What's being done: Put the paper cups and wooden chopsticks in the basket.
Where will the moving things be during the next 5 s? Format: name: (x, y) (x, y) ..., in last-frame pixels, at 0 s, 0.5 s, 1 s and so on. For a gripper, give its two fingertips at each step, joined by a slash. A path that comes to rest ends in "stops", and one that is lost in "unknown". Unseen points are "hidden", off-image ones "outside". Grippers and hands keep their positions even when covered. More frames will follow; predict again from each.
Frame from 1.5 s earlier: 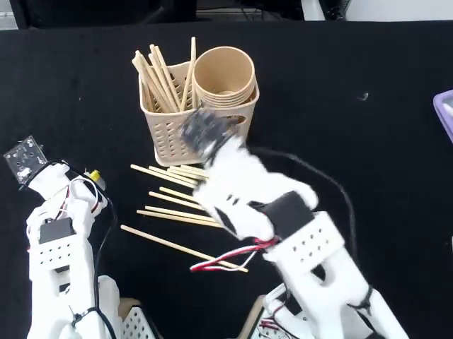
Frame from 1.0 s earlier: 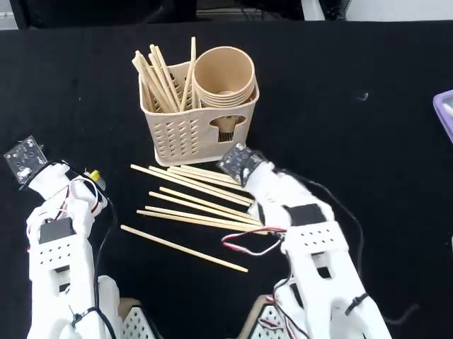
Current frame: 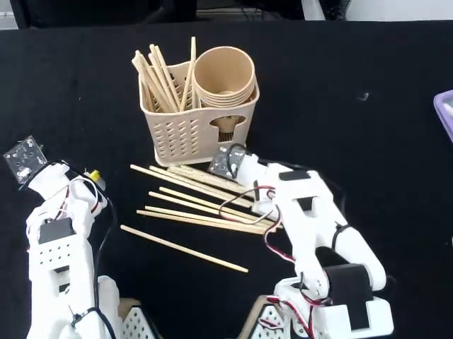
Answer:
wooden chopstick: (202, 222) (200, 226) (198, 230) (196, 234) (196, 234) (196, 234) (195, 231) (193, 229) (193, 230) (190, 249) (190, 255)
wooden chopstick: (210, 218) (210, 218) (210, 218) (210, 218) (210, 218) (210, 218) (206, 224) (202, 229) (202, 230) (200, 230) (198, 226)
wooden chopstick: (190, 186) (189, 189) (187, 192) stops
wooden chopstick: (207, 187) (204, 202) (201, 216) (197, 230) (197, 230) (197, 230) (197, 228) (197, 227) (197, 228) (197, 229) (190, 235)
wooden chopstick: (225, 186) (219, 200) (213, 214) (207, 229) (207, 229) (207, 229) (207, 223) (207, 219) (206, 219) (202, 218) (185, 230)
wooden chopstick: (229, 184) (223, 188) (216, 193) (210, 198) stops
wooden chopstick: (239, 184) (231, 193) (223, 202) (216, 211) stops
left gripper: (79, 182)/(93, 174) (79, 182)/(93, 174) (79, 182)/(93, 174) (79, 182)/(93, 174) (72, 183)/(84, 176) (65, 184)/(74, 177) stops
right gripper: (253, 203)/(262, 185) (241, 215)/(248, 199) (228, 227)/(234, 212) (215, 239)/(220, 226) (207, 248)/(213, 233) (200, 257)/(206, 241) (202, 244)/(208, 227) (203, 233)/(210, 217) (200, 232)/(208, 215) (189, 250)/(196, 230) (183, 251)/(190, 231)

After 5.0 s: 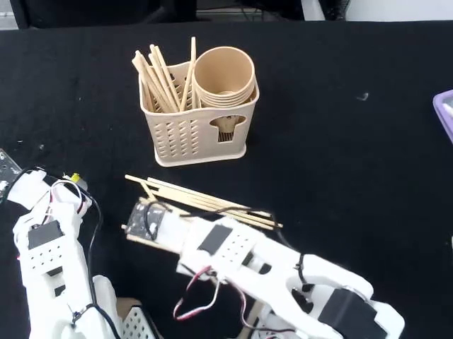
wooden chopstick: (184, 249) (192, 247) (199, 246) stops
wooden chopstick: (190, 255) (192, 244) (195, 233) stops
wooden chopstick: (198, 226) (203, 225) (209, 224) stops
wooden chopstick: (190, 235) (191, 230) (193, 225) (193, 223) (191, 222) (185, 216) (187, 216) (181, 205) (143, 174) (120, 129) (105, 94)
wooden chopstick: (185, 230) (193, 226) (201, 221) (203, 220) (202, 220) (195, 215) (195, 216) (189, 204) (156, 176) (137, 140) (122, 132)
wooden chopstick: (213, 211) (212, 214) (210, 216) (209, 217) (207, 218) (201, 215) (201, 216) (194, 206) (157, 176) (134, 136) (118, 104)
right gripper: (183, 251)/(190, 231) (194, 243)/(202, 224) (204, 235)/(213, 218) (202, 230)/(210, 214) (196, 227)/(202, 215) (191, 220)/(196, 213) (194, 222)/(199, 215) (187, 211)/(192, 204) (160, 186)/(165, 179) (136, 148)/(142, 142) (121, 117)/(129, 111)

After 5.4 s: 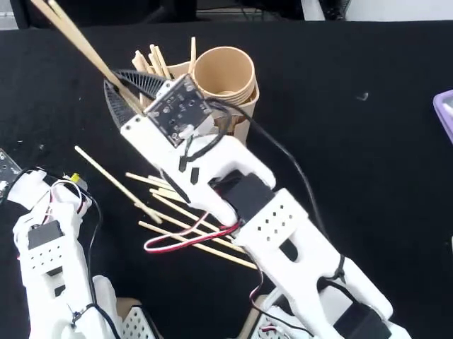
wooden chopstick: (91, 54) (115, 50) (137, 56) (153, 104) (157, 117) stops
wooden chopstick: (118, 185) (117, 187) (115, 188) (115, 188) (115, 188) (115, 188) (115, 188) (106, 191) (57, 152) (60, 182) (94, 218)
wooden chopstick: (100, 61) (122, 57) (142, 60) (156, 91) (160, 100) stops
left gripper: (65, 184)/(74, 177) (66, 184)/(75, 177) (67, 184)/(76, 177) (67, 184)/(76, 177) (71, 181)/(88, 175) (76, 177)/(104, 171) (82, 172)/(108, 165) (81, 164)/(86, 161) (51, 138)/(56, 137) (78, 169)/(81, 174) (123, 207)/(126, 212)
right gripper: (105, 78)/(114, 71) (123, 69)/(131, 62) (140, 64)/(149, 56) (156, 75)/(171, 58) (215, 128)/(227, 117) (273, 184)/(283, 181) (274, 183)/(284, 180) (275, 180)/(285, 178) (275, 183)/(285, 180) (294, 179)/(307, 179) (303, 179)/(314, 178)

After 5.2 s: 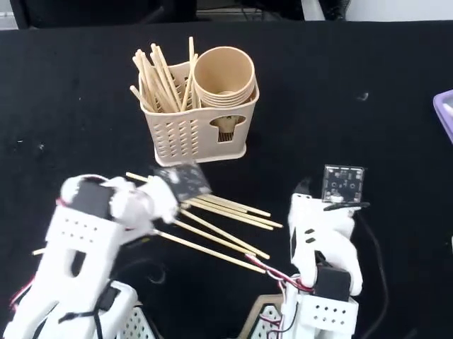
wooden chopstick: (202, 249) (202, 249) (198, 248) (184, 248) (164, 206) (145, 141) (141, 98) (137, 55) (154, 80) (172, 105) (182, 120)
wooden chopstick: (195, 230) (195, 230) (195, 227) (191, 217) stops
wooden chopstick: (211, 226) (211, 226) (211, 224) (214, 214) stops
wooden chopstick: (108, 232) (150, 245) (168, 249) (170, 251) (157, 208) (138, 145) (136, 98) (134, 51) (154, 69) (173, 88) (184, 99)
left gripper: (142, 222)/(144, 227) (186, 238)/(187, 244) (204, 241)/(206, 253) (202, 242)/(204, 249) (180, 202)/(181, 208) (153, 129)/(158, 133) (135, 76)/(143, 76) (117, 23)/(128, 20) (100, 68)/(117, 62) (84, 112)/(106, 105) (80, 152)/(105, 144)
right gripper: (306, 179)/(317, 178) (321, 177)/(332, 178) (327, 177)/(339, 178) (328, 177)/(339, 178) (328, 176)/(346, 179) (328, 175)/(335, 176) (326, 175)/(333, 176) (324, 175)/(331, 176) (313, 173)/(320, 173) (301, 171)/(310, 170) (279, 184)/(289, 178)

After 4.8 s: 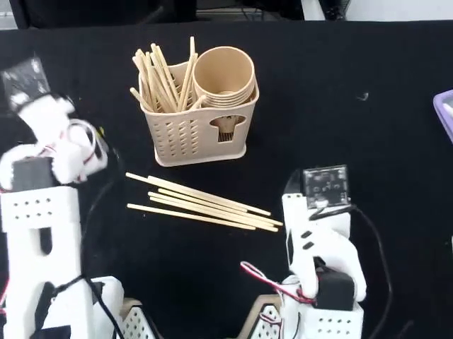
wooden chopstick: (191, 217) (191, 217) (191, 217) (191, 220) (193, 230) (189, 193) (182, 116) (177, 76) (171, 65) (165, 57) (161, 57)
wooden chopstick: (214, 214) (214, 214) (214, 214) (213, 216) (213, 230) (208, 200) (198, 128) (187, 87) (176, 72) (168, 63) (165, 63)
left gripper: (74, 138)/(100, 130) (89, 172)/(112, 165) (96, 185)/(117, 179) stops
right gripper: (294, 170)/(304, 169) (255, 204)/(266, 191) (224, 234)/(235, 216) (219, 232)/(226, 217) (225, 243)/(229, 232) (217, 212)/(222, 205) (205, 157)/(214, 148) (190, 116)/(200, 106) (170, 82)/(181, 74) (157, 62)/(168, 54) (154, 64)/(168, 55)

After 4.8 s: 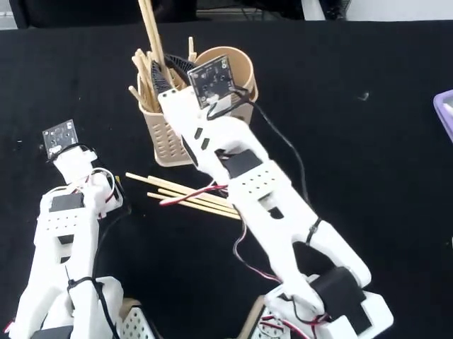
wooden chopstick: (161, 57) (160, 58) (158, 60) (158, 71) (159, 85) (160, 98) stops
wooden chopstick: (165, 62) (165, 65) (164, 69) (165, 77) (166, 87) (168, 97) stops
wooden chopstick: (210, 210) (210, 210) (210, 210) (210, 210) (210, 210) (210, 210) (210, 210) (208, 213) (199, 226) stops
wooden chopstick: (220, 207) (220, 207) (220, 207) (220, 207) (220, 207) (220, 207) (220, 207) (217, 214) (206, 232) stops
wooden chopstick: (186, 193) (186, 193) (186, 193) (186, 193) (186, 193) (186, 193) (186, 193) (185, 195) (182, 203) (183, 199) (183, 198)
wooden chopstick: (210, 196) (210, 196) (210, 196) (210, 196) (210, 196) (210, 196) (209, 197) (210, 205) (215, 228) (222, 221) (220, 218)
right gripper: (154, 62)/(165, 54) (156, 66)/(172, 56) (157, 70)/(180, 58) (167, 102)/(189, 86) (179, 140)/(198, 120) (190, 177)/(208, 155) (208, 219)/(220, 199) (213, 221)/(223, 204) (210, 234)/(216, 221) (212, 232)/(219, 215) (203, 220)/(210, 207)

